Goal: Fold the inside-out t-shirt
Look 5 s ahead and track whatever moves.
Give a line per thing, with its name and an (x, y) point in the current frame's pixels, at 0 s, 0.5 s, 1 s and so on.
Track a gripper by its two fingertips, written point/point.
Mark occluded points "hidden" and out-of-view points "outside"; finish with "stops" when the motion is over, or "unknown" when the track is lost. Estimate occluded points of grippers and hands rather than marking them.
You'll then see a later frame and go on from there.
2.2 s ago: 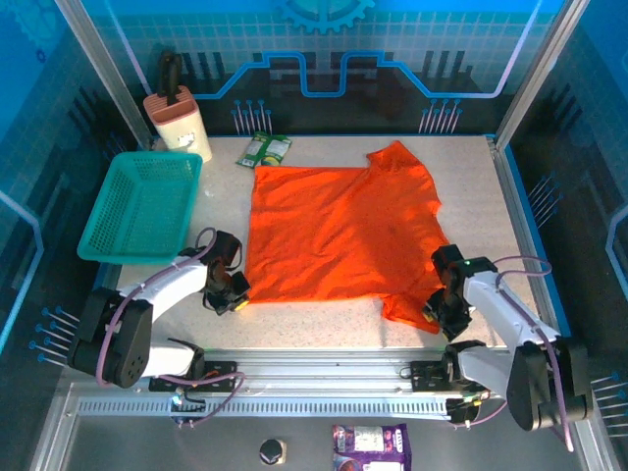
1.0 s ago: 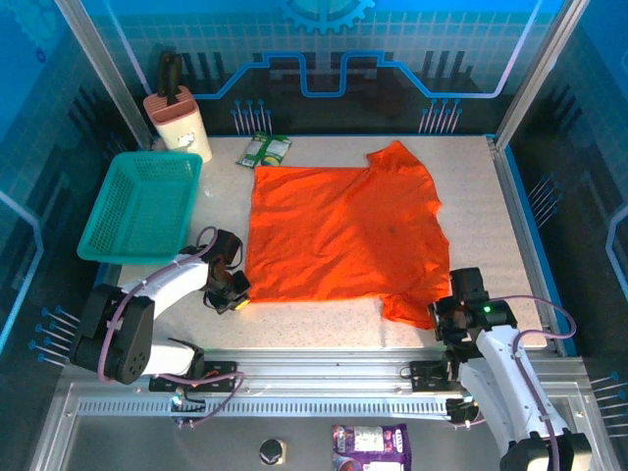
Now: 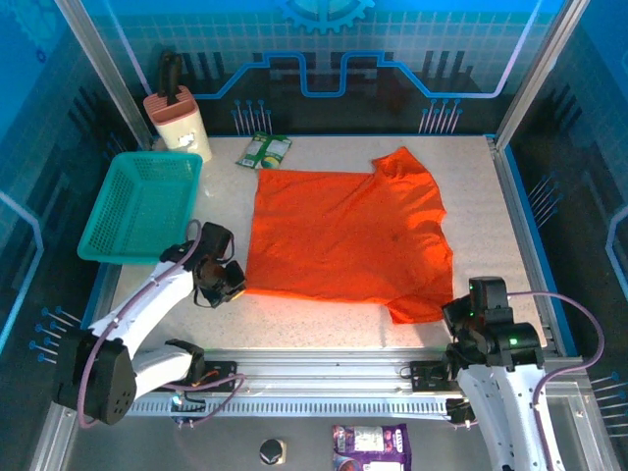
orange t-shirt: (356, 236) (355, 231) (354, 225) (353, 220) (353, 220) (353, 220) (353, 220) (351, 221) (352, 223) (353, 232) (353, 237)
robot's left gripper: (240, 292)/(240, 292) (248, 265)/(249, 265) (252, 248)/(253, 248) (249, 239)/(249, 239) (248, 235)/(255, 232) (271, 240)/(275, 239) (265, 258)/(267, 257) (262, 258)/(265, 257) (264, 266)/(267, 265) (261, 284)/(264, 282) (263, 264)/(271, 260)
robot's right gripper: (447, 313)/(447, 314) (434, 267)/(435, 268) (426, 232)/(426, 233) (429, 224)/(429, 224) (428, 212)/(439, 220) (429, 237)/(444, 247) (419, 240)/(433, 257) (428, 235)/(442, 253) (423, 255)/(438, 275) (429, 269)/(445, 291) (394, 258)/(413, 277)

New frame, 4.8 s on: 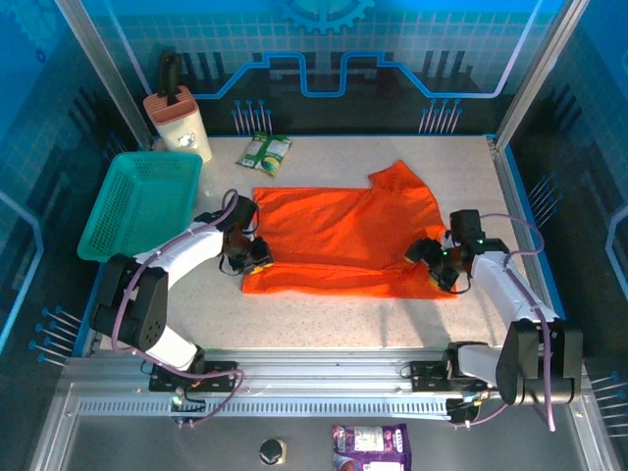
orange t-shirt: (353, 237) (353, 237) (353, 237) (352, 241) (350, 245) (349, 248) stops
robot's left gripper: (262, 268)/(269, 265) (263, 264)/(271, 260) (264, 259)/(270, 256) (261, 274)/(263, 273) (253, 287)/(257, 286) (256, 264)/(261, 263) (251, 243)/(257, 241) (244, 205)/(253, 203) (242, 202)/(251, 202) (245, 205)/(249, 205) (250, 204)/(250, 204)
robot's right gripper: (409, 258)/(428, 278) (382, 254)/(399, 274) (388, 223)/(403, 241) (419, 255)/(434, 275) (427, 266)/(443, 287) (382, 246)/(396, 262) (369, 248)/(383, 264) (385, 211)/(398, 226) (390, 203)/(404, 218) (391, 198)/(406, 213) (397, 176)/(411, 179)

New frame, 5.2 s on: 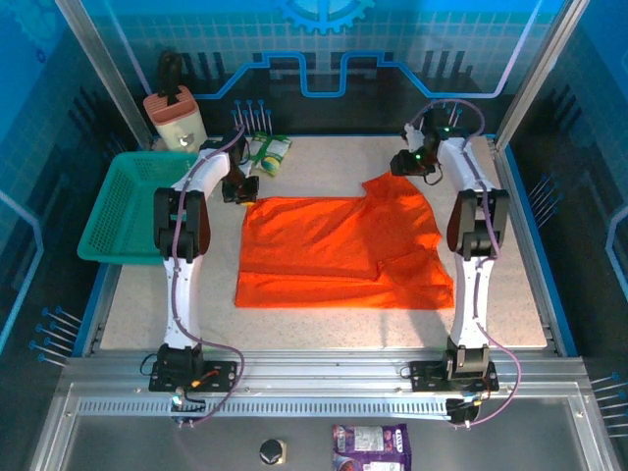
orange t-shirt: (348, 249) (348, 249) (348, 249) (349, 249) (349, 235) (347, 235) (346, 244) (345, 250) (345, 254) stops
robot's left gripper: (251, 204)/(251, 204) (252, 203)/(252, 203) (253, 203)/(253, 203) (254, 203)/(254, 203) (250, 185)/(250, 185) (246, 193)/(246, 193) (244, 204)/(244, 204) (241, 216)/(242, 216) (240, 235)/(240, 234) (239, 246)/(240, 246) (237, 241)/(246, 236)
robot's right gripper: (393, 173)/(404, 173) (389, 177)/(398, 175) (389, 170)/(400, 167) (393, 169)/(394, 169) (402, 141)/(403, 141) (409, 170)/(410, 170) (427, 202)/(428, 202) (431, 219)/(431, 219) (433, 245)/(433, 245) (433, 261)/(434, 261) (423, 250)/(436, 255)

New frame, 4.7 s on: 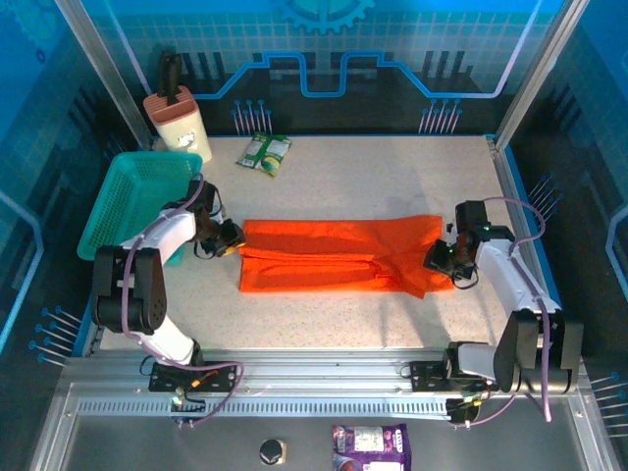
robot's left gripper: (234, 248)/(242, 243) (249, 239)/(256, 236) (253, 246)/(257, 245) (263, 272)/(264, 272) (263, 276)/(263, 276) (262, 278)/(263, 277) (261, 241)/(264, 240) (257, 254)/(260, 253) (259, 250)/(261, 249) (261, 256)/(263, 255) (268, 225)/(270, 224)
robot's right gripper: (428, 265)/(440, 271) (411, 252)/(424, 256) (430, 269)/(442, 274) (428, 254)/(437, 259) (435, 250)/(436, 250) (440, 244)/(444, 246) (399, 230)/(408, 233) (376, 263)/(382, 264) (368, 248)/(373, 250) (369, 254)/(375, 257) (355, 231)/(360, 235)

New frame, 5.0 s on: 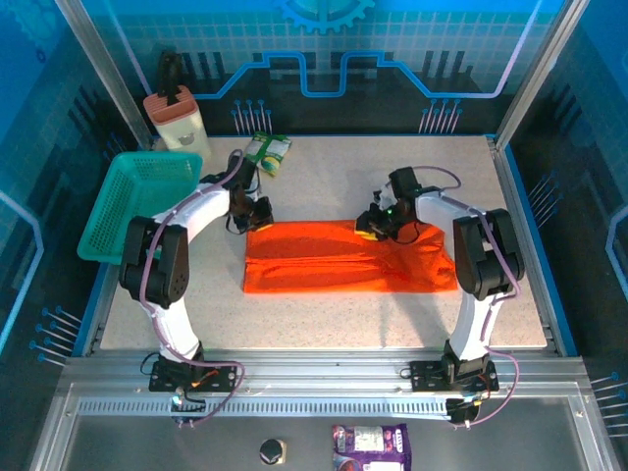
orange t-shirt: (350, 256) (349, 255) (347, 254) (346, 254) (346, 254) (346, 253) (342, 253) (341, 252) (342, 252) (347, 252) (370, 249)
robot's left gripper: (268, 226)/(270, 225) (262, 231)/(263, 230) (260, 230)/(261, 230) (259, 230)/(261, 229) (264, 224)/(267, 223) (265, 258)/(267, 258) (262, 253)/(263, 252) (262, 252)/(264, 252) (263, 252)/(265, 251) (263, 250)/(265, 249) (264, 239)/(266, 238)
robot's right gripper: (355, 232)/(361, 236) (359, 225)/(364, 229) (371, 217)/(376, 220) (412, 217)/(417, 222) (420, 215)/(426, 221) (416, 245)/(428, 256) (426, 240)/(442, 248) (424, 254)/(441, 256) (427, 255)/(436, 256) (431, 255)/(432, 255) (463, 236)/(464, 236)

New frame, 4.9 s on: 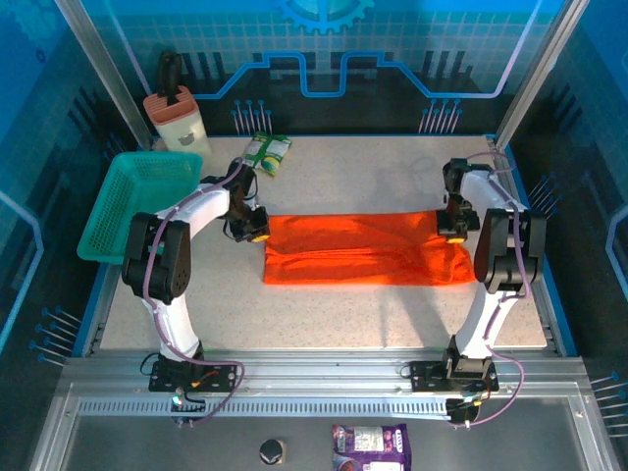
orange t-shirt: (367, 249) (384, 246) (369, 246) (351, 247) (340, 247) stops
robot's left gripper: (264, 238)/(266, 237) (281, 247)/(282, 247) (285, 251)/(285, 251) (285, 251)/(285, 251) (285, 252)/(286, 251) (283, 251)/(285, 251) (280, 236)/(286, 234) (307, 251)/(317, 249) (292, 269)/(301, 268) (285, 280)/(292, 279) (290, 216)/(299, 212)
robot's right gripper: (454, 242)/(454, 241) (462, 231)/(463, 231) (405, 233)/(405, 233) (338, 232)/(338, 232) (307, 241)/(307, 240) (293, 230)/(306, 229) (316, 221)/(329, 221) (352, 222)/(367, 223) (364, 250)/(380, 254) (369, 269)/(386, 273) (365, 228)/(382, 232)

